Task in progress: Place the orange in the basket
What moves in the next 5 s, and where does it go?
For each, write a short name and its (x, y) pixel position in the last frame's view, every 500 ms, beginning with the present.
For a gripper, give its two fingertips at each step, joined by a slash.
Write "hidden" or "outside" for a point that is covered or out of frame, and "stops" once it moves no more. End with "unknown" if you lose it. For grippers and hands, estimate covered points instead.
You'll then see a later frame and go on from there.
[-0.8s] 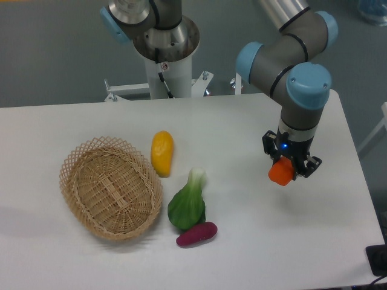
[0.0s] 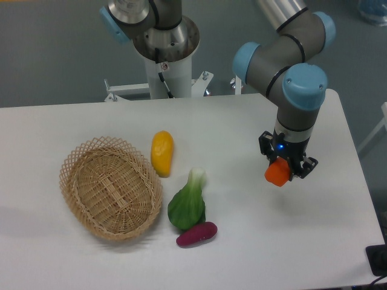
orange: (278, 172) (258, 182) (235, 192) (187, 208) (140, 213) (127, 209) (120, 207) (120, 209) stops
gripper: (289, 177)/(273, 167) (275, 183)/(259, 173) (245, 197)/(229, 187) (201, 212)/(185, 202) (151, 217)/(136, 206) (130, 208)/(116, 195) (133, 210)/(111, 189) (152, 209)/(127, 189) (236, 192)/(206, 175) (281, 175)/(251, 156) (301, 170)/(270, 151)

